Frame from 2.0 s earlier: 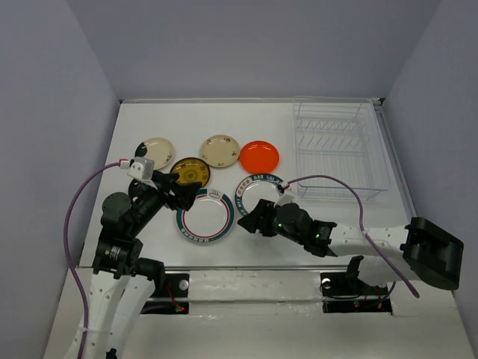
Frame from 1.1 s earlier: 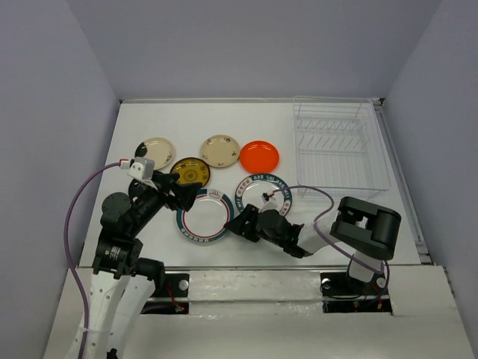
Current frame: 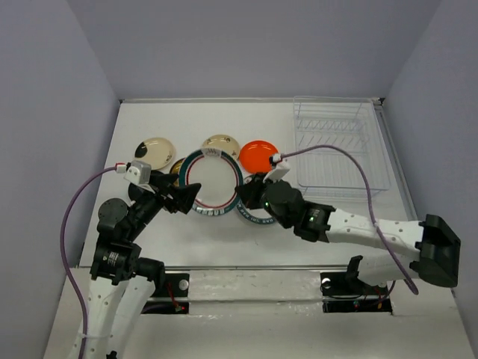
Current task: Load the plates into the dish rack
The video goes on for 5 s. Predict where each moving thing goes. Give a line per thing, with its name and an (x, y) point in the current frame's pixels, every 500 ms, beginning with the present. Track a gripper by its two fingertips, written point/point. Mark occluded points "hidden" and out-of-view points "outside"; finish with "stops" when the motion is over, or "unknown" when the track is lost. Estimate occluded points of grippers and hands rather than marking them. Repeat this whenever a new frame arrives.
white plate with green and red rim: (211, 182) (294, 115) hidden (310, 123) stops
white plate with lettered green rim: (263, 199) (263, 199) (263, 199) (263, 199) (263, 199) (263, 199) (263, 199) (263, 199) (263, 199) (262, 198) (247, 190)
robot's right gripper: (237, 186)/(237, 186) (343, 94)/(343, 94) (336, 105)/(336, 105) (329, 114)/(329, 114) (323, 125)/(323, 125) (311, 124)/(333, 128) (295, 178)/(308, 184) (288, 213)/(295, 221) (283, 210)/(286, 215) (280, 209)/(280, 209) (271, 194)/(271, 194)

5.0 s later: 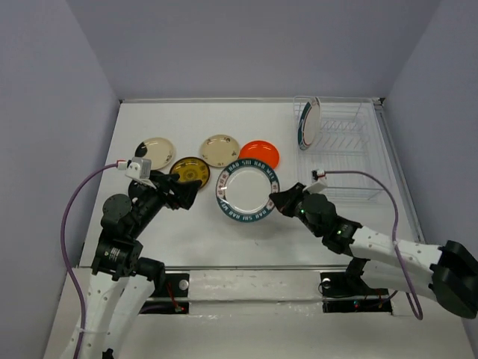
white plate with lettered green rim: (247, 190) (329, 87) (345, 86) hidden (320, 124) stops
yellow plate with brown rim: (190, 174) (190, 174) (190, 174) (190, 174) (190, 174) (190, 174) (190, 174) (190, 174) (190, 174) (188, 172) (204, 176)
robot's right gripper: (271, 194)/(271, 194) (347, 96)/(347, 96) (363, 91)/(363, 91) (347, 110)/(347, 110) (339, 120)/(339, 120) (329, 123)/(341, 125) (325, 109)/(345, 113) (233, 161)/(241, 162) (202, 186)/(209, 188) (202, 180)/(204, 181) (221, 184)/(221, 184)

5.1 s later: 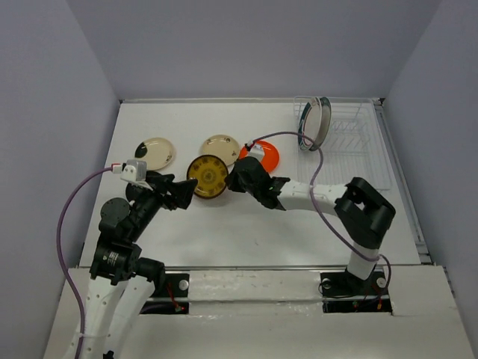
yellow plate with brown rim: (208, 177) (333, 97) (382, 79) hidden hidden (329, 129) (325, 131) stops
black plate: (146, 189) (146, 189) (146, 189) (146, 189) (146, 189) (146, 189) (146, 189) (146, 189) (146, 189) (148, 190) (176, 172)
robot's left gripper: (174, 174)/(196, 179) (175, 175)/(197, 180) (177, 177)/(198, 184) (177, 177)/(198, 184) (177, 177)/(198, 184) (177, 177)/(198, 184) (176, 177)/(197, 183) (153, 168)/(179, 168) (145, 170)/(170, 165) stops
robot's right gripper: (227, 178)/(227, 178) (347, 106)/(347, 106) (385, 100)/(385, 100) (355, 117)/(355, 117) (348, 121)/(348, 121) (339, 121)/(347, 123) (336, 114)/(351, 118) (205, 174)/(218, 172) (164, 190)/(172, 191) (161, 189)/(163, 190) (177, 188)/(177, 188)

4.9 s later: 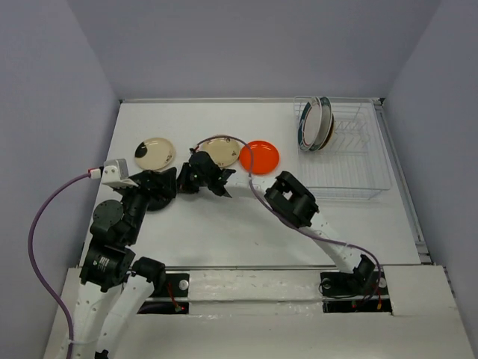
black plate: (155, 191) (258, 96) (359, 112) (347, 123) (342, 122) (337, 124) (331, 131) stops
robot's right gripper: (170, 190)/(170, 190) (277, 103)/(277, 103) (381, 109)/(381, 109) (364, 120)/(364, 120) (357, 117)/(357, 117) (355, 118)/(355, 118) (344, 120)/(353, 121) (335, 104)/(350, 108) (233, 154)/(242, 158) (251, 160)/(258, 166) (266, 169)/(273, 176)

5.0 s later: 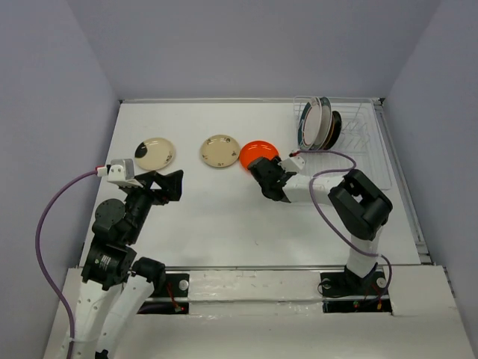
orange plate: (259, 157) (259, 157) (259, 154) (264, 149) (346, 85) hidden hidden hidden (338, 131) stops
robot's right gripper: (266, 169)/(273, 176) (266, 166)/(272, 172) (271, 164)/(271, 164) (277, 156)/(277, 156) (373, 86)/(373, 86) (380, 94)/(380, 94) (364, 109)/(364, 109) (356, 117)/(358, 116) (353, 111)/(367, 112) (278, 112)/(294, 113) (237, 155)/(245, 158)

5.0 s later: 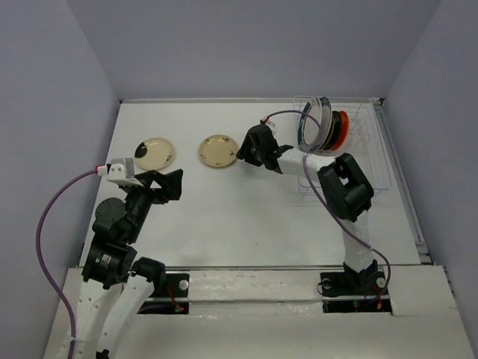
beige plate with small floral marks: (218, 151) (211, 150) (240, 118) hidden hidden hidden hidden hidden hidden (347, 130) (347, 130)
robot's left gripper: (155, 170)/(180, 169) (155, 170)/(180, 169) (156, 171)/(181, 170) (157, 172)/(182, 174) (158, 173)/(183, 175) (157, 173)/(182, 175) (158, 172)/(183, 174) (159, 172)/(184, 174) (161, 172)/(186, 173) (169, 169)/(194, 167) (177, 158)/(191, 149)
robot's right gripper: (237, 155)/(245, 158) (228, 157)/(228, 157) (268, 115)/(268, 115) (402, 88)/(402, 88) (378, 117)/(378, 117) (373, 121)/(373, 121) (376, 114)/(376, 114) (369, 122)/(369, 122) (361, 126)/(368, 127) (356, 121)/(371, 125) (283, 139)/(298, 139)

